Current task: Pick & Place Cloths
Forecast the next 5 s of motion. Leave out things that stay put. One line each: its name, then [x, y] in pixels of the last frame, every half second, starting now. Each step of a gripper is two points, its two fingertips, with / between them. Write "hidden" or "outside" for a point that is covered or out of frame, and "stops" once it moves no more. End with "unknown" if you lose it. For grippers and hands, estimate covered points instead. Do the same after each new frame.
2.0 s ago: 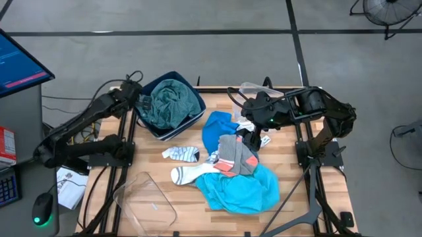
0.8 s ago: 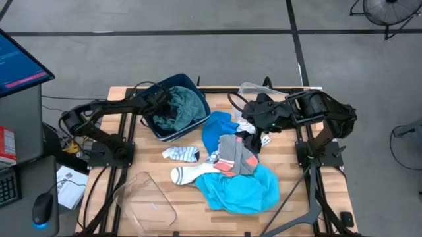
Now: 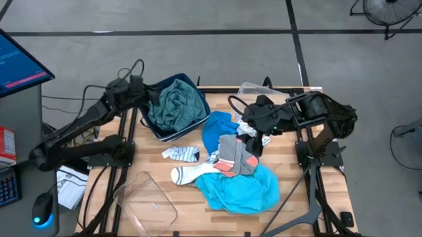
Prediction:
gray and pink sock: [230, 153] [230, 153] [230, 153] [230, 153] [230, 153] [230, 153] [230, 154] [227, 154] [219, 146] [211, 137] [207, 128]
gray and pink sock: [242, 159] [242, 159] [242, 159] [242, 159] [242, 159] [242, 159] [242, 159] [239, 159] [229, 149] [220, 138] [216, 132]
robot's left gripper: [164, 85]/[166, 86] [189, 104]/[189, 104] [182, 107]/[182, 108] [175, 94]/[179, 98] [145, 95]/[142, 101] [146, 102]/[141, 109] [146, 107]/[141, 114] [146, 107]/[141, 114] [147, 110]/[142, 117] [173, 124]/[170, 131] [195, 131]/[193, 138]
robot's right gripper: [237, 136]/[242, 119] [235, 136]/[240, 119] [235, 136]/[240, 119] [239, 136]/[245, 119] [238, 146]/[247, 134] [226, 145]/[237, 138] [222, 146]/[232, 140] [221, 141]/[222, 141] [209, 130]/[209, 129] [203, 126]/[204, 126] [204, 117]/[205, 115]

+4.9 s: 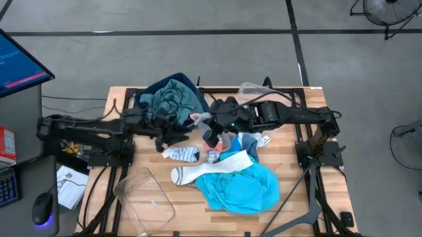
gray and pink sock: [208, 130] [205, 125] [204, 123] [201, 122] [206, 128] [217, 143] [216, 145] [214, 147] [212, 148] [199, 149] [148, 172]
gray and pink sock: [217, 134] [214, 126] [213, 123] [211, 123] [213, 132] [219, 151] [218, 151] stops
robot's left gripper: [192, 131]/[190, 137] [198, 127]/[197, 134] [200, 125]/[200, 133] [203, 127]/[203, 128] [184, 126]/[184, 126] [163, 145]/[163, 146] [188, 131]/[189, 135] [206, 132]/[208, 144] [204, 136]/[204, 143] [207, 142]/[207, 142] [136, 159]/[136, 159]
robot's right gripper: [204, 119]/[205, 118] [201, 111]/[202, 110] [200, 107]/[201, 106] [201, 110]/[202, 108] [208, 113]/[211, 110] [209, 121]/[214, 115] [217, 126]/[221, 121] [226, 145]/[231, 135] [229, 146]/[235, 137] stops

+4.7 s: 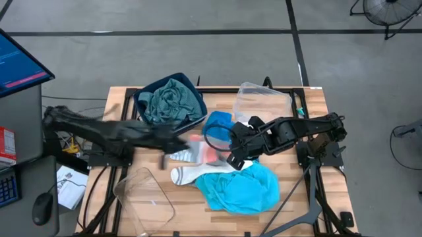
gray and pink sock: [193, 150] [118, 187] [151, 188] [144, 193] stops
robot's left gripper: [192, 146]/[192, 146] [132, 162]/[132, 162] [154, 186]/[154, 186] [142, 192]/[142, 192] [137, 194]/[137, 199] [137, 190]/[137, 205] [140, 190]/[141, 204] [144, 188]/[145, 201] [168, 171]/[170, 184] [184, 136]/[188, 151] [202, 142]/[203, 159]
robot's right gripper: [230, 145]/[234, 138] [230, 145]/[234, 138] [230, 146]/[234, 140] [230, 145]/[234, 138] [223, 149]/[230, 138] [214, 160]/[218, 147] [208, 164]/[210, 152] [211, 157]/[211, 156] [211, 141]/[211, 141] [221, 133]/[221, 133] [209, 136]/[209, 136]

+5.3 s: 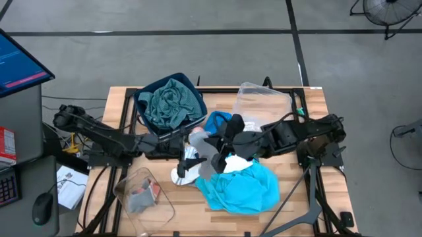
gray and pink sock: [204, 151] [197, 147] [177, 171] [150, 203] [146, 197] [146, 197] [146, 202] [140, 205] [143, 208] [146, 210] [147, 210]
robot's left gripper: [207, 143]/[207, 159] [208, 147]/[208, 148] [203, 159]/[203, 159] [157, 202]/[157, 202] [150, 200]/[150, 200] [131, 213]/[131, 213] [136, 213]/[136, 213] [133, 210]/[133, 210] [141, 216]/[141, 216] [141, 213]/[140, 220] [167, 178]/[166, 187]
robot's right gripper: [205, 139]/[205, 139] [198, 139]/[198, 139] [202, 143]/[202, 140] [229, 151]/[229, 148] [231, 162]/[231, 159] [231, 161]/[231, 157] [227, 148]/[228, 145] [228, 148]/[229, 144] [231, 153]/[232, 149] [231, 150]/[232, 145] [219, 157]/[220, 145]

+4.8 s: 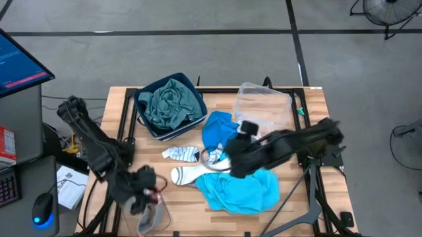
long white sock: [211, 169] [211, 169] [210, 169] [206, 165] [203, 161] [200, 157] [200, 155] [200, 155] [195, 151] [127, 199] [140, 206]
turquoise garment: [238, 188] [238, 188] [237, 188] [233, 187] [229, 187] [225, 186] [225, 186] [225, 186] [217, 185] stops
robot's left gripper: [159, 194]/[158, 203] [163, 159]/[160, 169] [166, 163]/[163, 174] [166, 164]/[163, 174] [167, 155]/[166, 166] [185, 149]/[187, 164] [195, 140]/[197, 158] [198, 142]/[199, 148] [188, 149]/[188, 149] [128, 192]/[128, 192] [143, 209]/[143, 209]
robot's right gripper: [228, 149]/[231, 140] [198, 171]/[197, 159] [197, 177]/[196, 166] [195, 170]/[195, 169] [197, 152]/[197, 152] [200, 152]/[200, 151] [198, 151]/[198, 150] [199, 151]/[199, 150] [216, 149]/[216, 141] [225, 151]/[226, 138] [219, 158]/[220, 145]

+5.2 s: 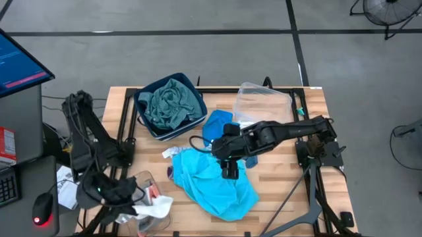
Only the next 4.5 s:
robot's left gripper: [137, 215]/[137, 215] [115, 202]/[115, 202] [131, 194]/[131, 194] [139, 198]/[140, 199] [141, 200]/[145, 209] [152, 201]/[152, 203] [158, 210]/[158, 210] [152, 214]/[152, 214] [160, 188]/[160, 193] [156, 153]/[155, 162]
robot's right gripper: [218, 160]/[219, 147] [217, 160]/[218, 148] [217, 160]/[218, 148] [217, 160]/[218, 148] [217, 161]/[218, 148] [217, 161]/[218, 148] [217, 161]/[218, 148] [217, 161]/[218, 148] [208, 167]/[209, 155] [209, 177]/[208, 166]

